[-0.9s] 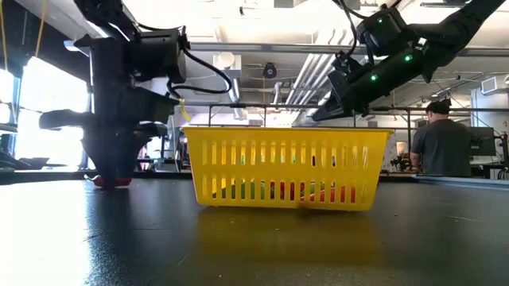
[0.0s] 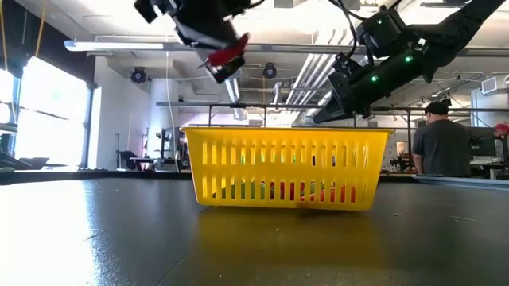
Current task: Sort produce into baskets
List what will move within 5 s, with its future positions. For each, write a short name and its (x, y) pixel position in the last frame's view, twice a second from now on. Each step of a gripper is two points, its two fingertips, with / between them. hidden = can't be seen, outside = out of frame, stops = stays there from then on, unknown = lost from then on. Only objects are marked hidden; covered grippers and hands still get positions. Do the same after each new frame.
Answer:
red chili pepper: (226, 53) (245, 104) (249, 149) hidden hidden hidden hidden hidden hidden hidden hidden
left gripper: (220, 83)/(242, 64) (245, 132)/(266, 120) (270, 149)/(275, 140) (291, 123)/(281, 109) (267, 75)/(260, 58) (223, 70)/(220, 55) (196, 75)/(194, 62) (174, 72)/(172, 60) (167, 67)/(165, 56) (165, 64)/(164, 57) (164, 63)/(164, 58)
right gripper: (313, 119)/(316, 122) (315, 122)/(318, 126) (330, 136)/(336, 139) (356, 163)/(368, 165) (359, 177)/(369, 178) (338, 168)/(347, 169) (286, 150)/(298, 153) (273, 167)/(287, 168) (268, 161)/(288, 164) (261, 127)/(269, 130) (315, 104)/(320, 108)

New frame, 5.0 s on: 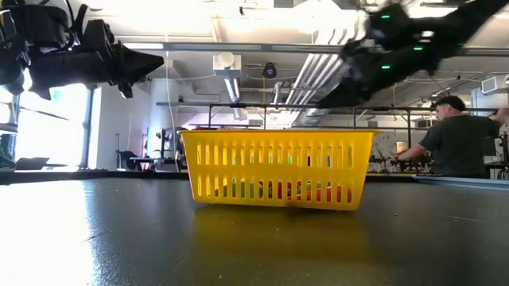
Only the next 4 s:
left gripper: (164, 63)/(164, 58) (158, 68)/(157, 64) (151, 75)/(150, 72) (142, 87)/(141, 84) (136, 95)/(135, 92) stops
right gripper: (315, 104)/(320, 108) (351, 97)/(354, 101) (381, 93)/(382, 96) (384, 99)/(385, 102) (385, 103)/(386, 106) (384, 105)/(385, 108) stops

